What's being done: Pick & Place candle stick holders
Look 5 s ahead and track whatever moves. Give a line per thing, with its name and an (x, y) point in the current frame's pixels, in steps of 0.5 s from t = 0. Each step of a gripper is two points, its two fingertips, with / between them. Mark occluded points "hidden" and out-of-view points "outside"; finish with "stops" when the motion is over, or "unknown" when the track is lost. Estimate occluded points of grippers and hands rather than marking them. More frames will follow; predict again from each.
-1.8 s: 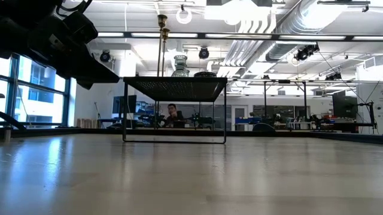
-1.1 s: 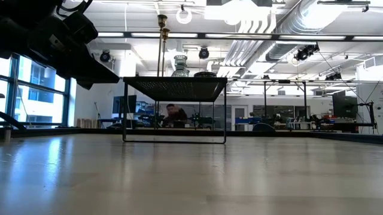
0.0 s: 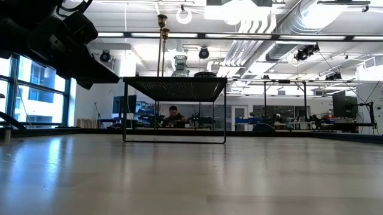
brass candlestick holder: hidden (336, 84) (167, 86) (157, 99) (159, 99) (161, 100) (161, 100) (161, 100) (160, 87) (147, 38) (146, 34)
robot's left gripper: (118, 80)/(117, 80) (118, 80)/(118, 80) (118, 80)/(118, 80) (117, 80)/(117, 80) (119, 80)/(119, 80) (121, 48)/(121, 48) (139, 80)/(140, 74) (164, 91)/(172, 86) (178, 96)/(181, 95) outside (162, 32)/(162, 32)
robot's right gripper: outside outside (171, 26)/(173, 34) (160, 55)/(162, 57) (148, 33)/(152, 38) outside outside outside outside stops

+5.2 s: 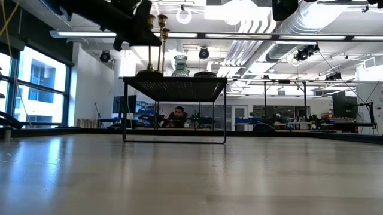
brass candlestick holder: (150, 47) (153, 54) stops
robot's left gripper: (162, 42)/(162, 42) (164, 56)/(164, 55) (162, 56)/(162, 56) (163, 54)/(163, 54) (163, 53)/(165, 52) (162, 53)/(166, 51) (149, 47)/(153, 45) (133, 54)/(133, 54) (118, 53)/(118, 53) (99, 67)/(99, 67) (105, 62)/(105, 62)
robot's right gripper: outside outside outside outside outside outside outside (266, 20)/(266, 20) (287, 31)/(287, 31) (288, 49)/(288, 49) (287, 72)/(287, 72)

